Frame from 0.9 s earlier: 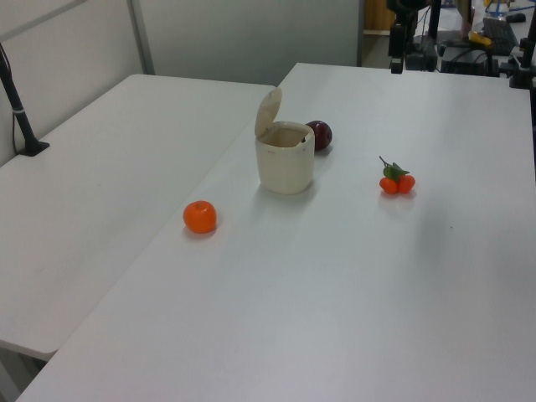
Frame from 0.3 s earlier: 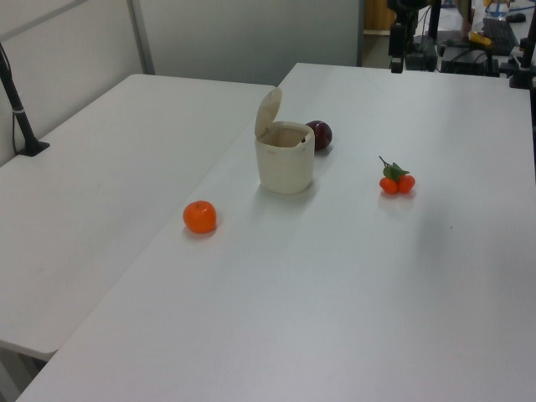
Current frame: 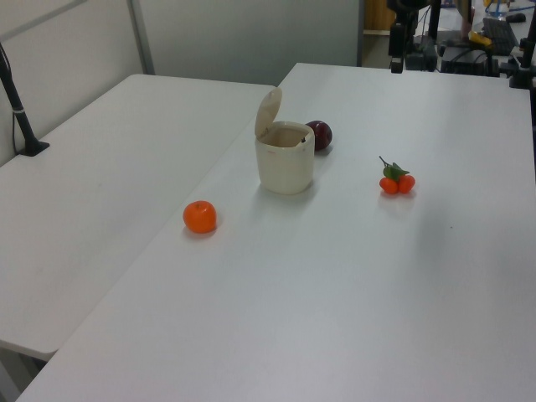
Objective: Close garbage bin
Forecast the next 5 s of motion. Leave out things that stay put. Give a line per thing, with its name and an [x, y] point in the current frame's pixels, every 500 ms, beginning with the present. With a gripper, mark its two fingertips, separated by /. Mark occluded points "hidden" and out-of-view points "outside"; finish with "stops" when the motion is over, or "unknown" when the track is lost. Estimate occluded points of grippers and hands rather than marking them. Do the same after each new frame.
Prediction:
cream bin lid: [268, 112] [268, 112] [268, 112] [268, 112] [268, 112] [268, 112] [268, 112] [270, 114] [275, 120] [280, 129] [284, 133]
gripper: [406, 54]/[397, 72] [403, 65]/[399, 72] [400, 69]/[400, 70] [360, 73]/[360, 73] [314, 73]/[314, 73] [281, 73]/[281, 73] [268, 79]/[268, 80] [267, 82]/[266, 82] [281, 101]/[281, 101] [291, 124]/[291, 124] [295, 132]/[294, 132]

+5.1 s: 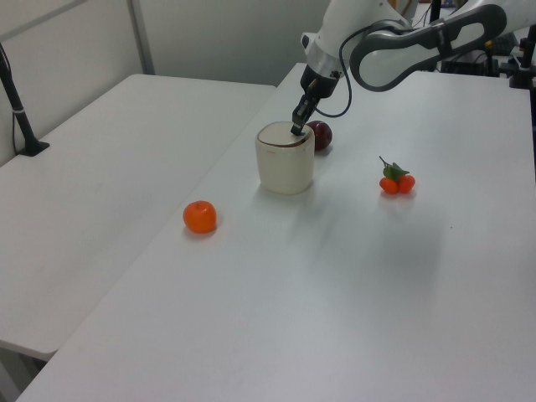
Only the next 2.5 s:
gripper: [295, 132]/[295, 132] [296, 136]/[296, 136] [296, 136]/[296, 136] [296, 136]/[296, 136] [320, 109]/[320, 109] [378, 88]/[378, 88]

